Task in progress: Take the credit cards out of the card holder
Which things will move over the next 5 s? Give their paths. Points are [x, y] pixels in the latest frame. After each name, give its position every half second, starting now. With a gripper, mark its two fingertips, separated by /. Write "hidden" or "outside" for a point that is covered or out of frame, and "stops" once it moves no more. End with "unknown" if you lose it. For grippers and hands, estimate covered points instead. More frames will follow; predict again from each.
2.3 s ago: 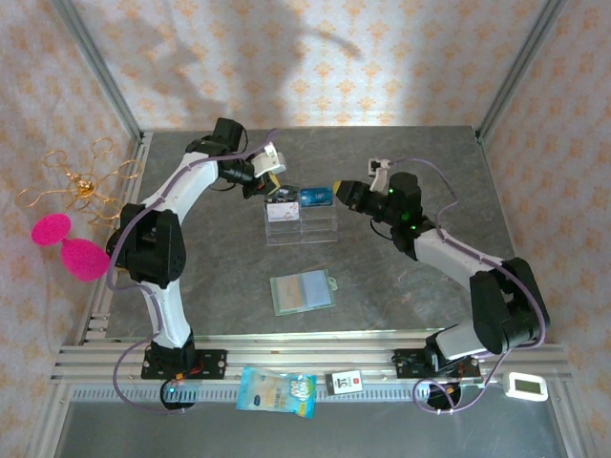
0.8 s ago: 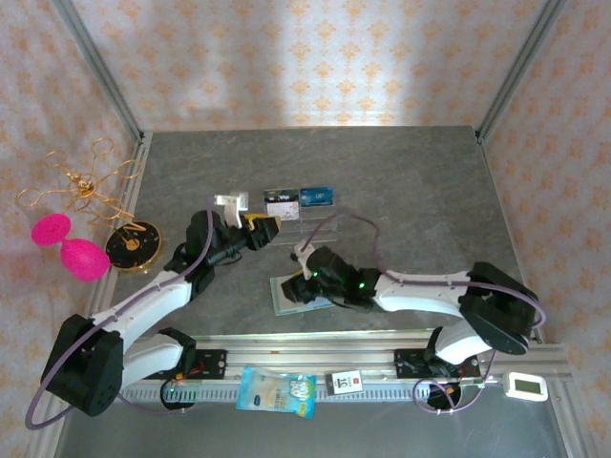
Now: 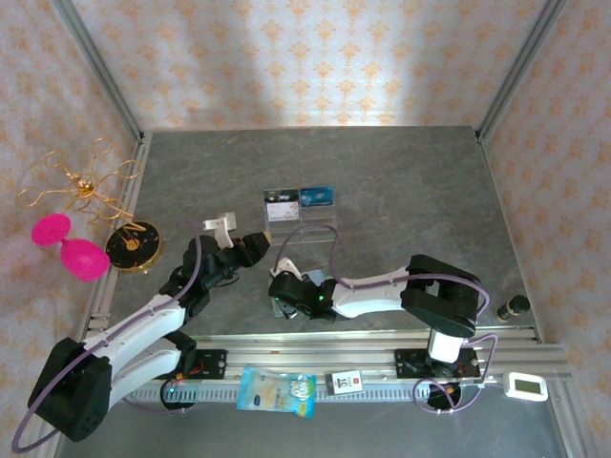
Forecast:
gold credit card: hidden [284, 294] [286, 294] [286, 294] [286, 294] [287, 294] [290, 293] [295, 292] stops
robot's left gripper: [259, 237]/[269, 234] [274, 269]/[274, 269] [293, 289]/[293, 289] [309, 283]/[311, 283] [270, 286]/[273, 286] [273, 292]/[273, 292] [275, 290]/[275, 290] [276, 287]/[276, 287] [283, 288]/[283, 288] stops
robot's right gripper: [287, 291]/[287, 291] [287, 286]/[287, 286] [296, 277]/[308, 273] [314, 268]/[325, 267] [285, 284]/[289, 283] [291, 291]/[295, 290] [295, 291]/[295, 291] [303, 291]/[303, 291] stops

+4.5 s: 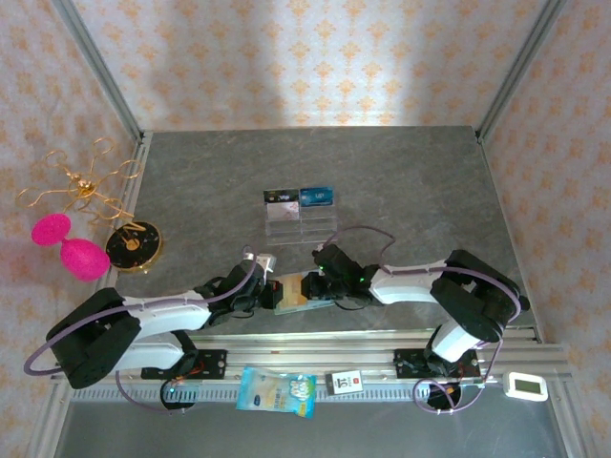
gold credit card: [297, 290] [298, 289] [305, 290] [305, 290] [308, 289] [313, 290] [314, 289] [316, 286] [327, 261] [322, 230] [315, 224]
robot's left gripper: [283, 289]/[283, 289] [285, 288]/[285, 288] [285, 286]/[285, 286] [295, 290]/[295, 290] [295, 290]/[295, 290] [292, 289]/[292, 289] [305, 287]/[305, 287] [305, 287]/[305, 287] [298, 257]/[306, 258] [288, 238]/[297, 241] [295, 235]/[298, 238]
robot's right gripper: [303, 288]/[305, 288] [305, 287]/[305, 287] [315, 290]/[315, 290] [312, 289]/[313, 289] [314, 287]/[314, 287] [324, 290]/[324, 290] [323, 290]/[324, 290] [320, 287]/[320, 288] [333, 262]/[333, 262] [330, 232]/[330, 232] [322, 227]/[322, 227]

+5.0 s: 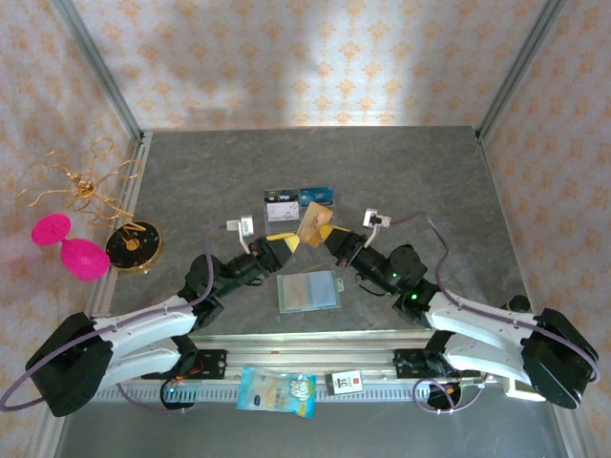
gold credit card: [315, 224] [311, 225] [307, 225] [310, 220] [323, 208] [324, 200] [324, 203] [323, 205] stops
robot's left gripper: [295, 235]/[298, 238] [294, 234]/[297, 237] [293, 233]/[294, 235] [294, 223]/[294, 223] [315, 200]/[315, 200] [316, 201]/[316, 201] [318, 202]/[318, 202] [314, 200]/[314, 200] [316, 199]/[316, 199] [315, 201]/[315, 201] [316, 179]/[321, 185]
robot's right gripper: [322, 227]/[322, 227] [321, 227]/[321, 227] [314, 230]/[314, 230] [316, 228]/[322, 227] [360, 227]/[367, 228] [369, 224]/[376, 227] [368, 219]/[375, 222] [366, 219]/[373, 222] [365, 219]/[371, 222] [363, 219]/[370, 222] [353, 223]/[363, 225]

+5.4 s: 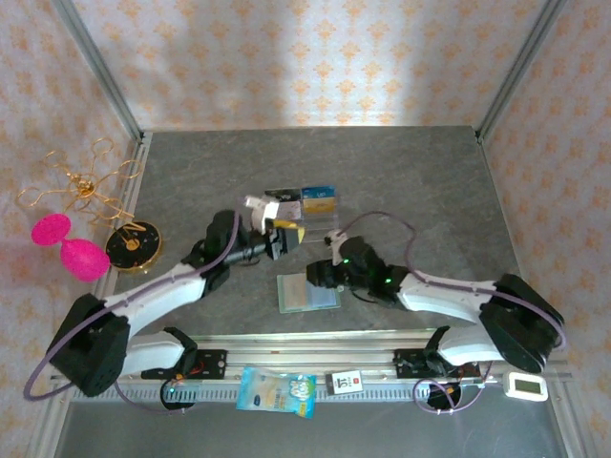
robot's left gripper: [296, 225]/[304, 229] [261, 232]/[270, 231] [261, 246]/[266, 246] [279, 281]/[279, 281] [312, 286]/[312, 286] [301, 275]/[301, 275] [280, 287]/[280, 287] [278, 289]/[278, 289] [280, 289]/[280, 289] [280, 287]/[280, 287] [291, 291]/[291, 291]
robot's right gripper: [308, 268]/[320, 264] [284, 292]/[296, 284] [293, 285]/[293, 285] [292, 283]/[294, 283] [310, 273]/[322, 270] [317, 271]/[324, 270] [294, 288]/[298, 288] [298, 289]/[303, 289] [302, 289]/[302, 289] [310, 287]/[310, 287] [306, 287]/[312, 287]

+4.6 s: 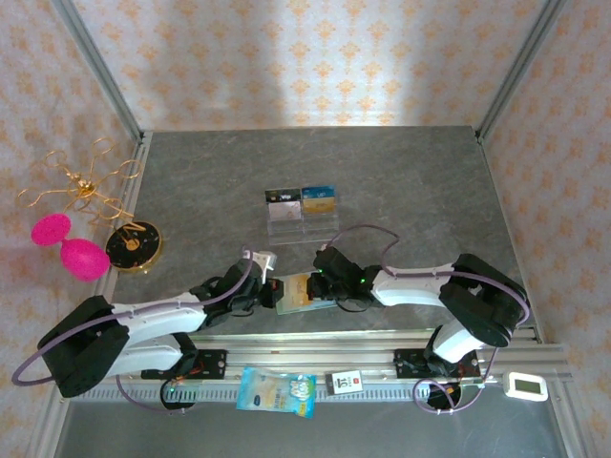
second gold credit card: [302, 290] [303, 289] [304, 286] [319, 258] [318, 220] [305, 216] [299, 211] [302, 189] [322, 205] stops
robot's left gripper: [284, 286]/[284, 286] [291, 291]/[291, 291] [293, 290]/[293, 290] [287, 266]/[294, 267] [284, 224]/[290, 225] [286, 219]/[288, 219] [289, 219]/[289, 219] [292, 196]/[292, 196] [317, 207]/[317, 207] [321, 205]/[321, 205] [319, 199]/[319, 199]
robot's right gripper: [310, 287]/[310, 287] [306, 286]/[312, 286] [309, 284]/[309, 284] [325, 256]/[325, 256] [325, 219]/[325, 219] [311, 215]/[311, 215] [306, 212]/[306, 212] [328, 216]/[331, 216] [367, 227]/[370, 228] stops

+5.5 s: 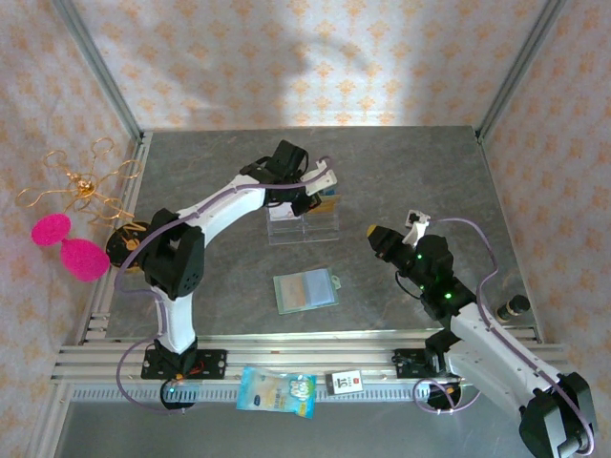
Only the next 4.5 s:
robot's left gripper: [319, 200]/[319, 200] [315, 202]/[316, 203] [311, 191]/[315, 197] [301, 189]/[311, 193] [307, 196]/[315, 201] [302, 197]/[310, 202] [308, 200]/[313, 204] [315, 204]/[315, 204] [313, 205]/[313, 205] [310, 198]/[310, 198]
robot's right gripper: [370, 228]/[373, 229] [367, 229]/[370, 230] [359, 233]/[366, 236] [344, 223]/[352, 225] [348, 229]/[356, 231] [352, 229]/[360, 230] [351, 229]/[360, 231] [352, 228]/[361, 230] stops

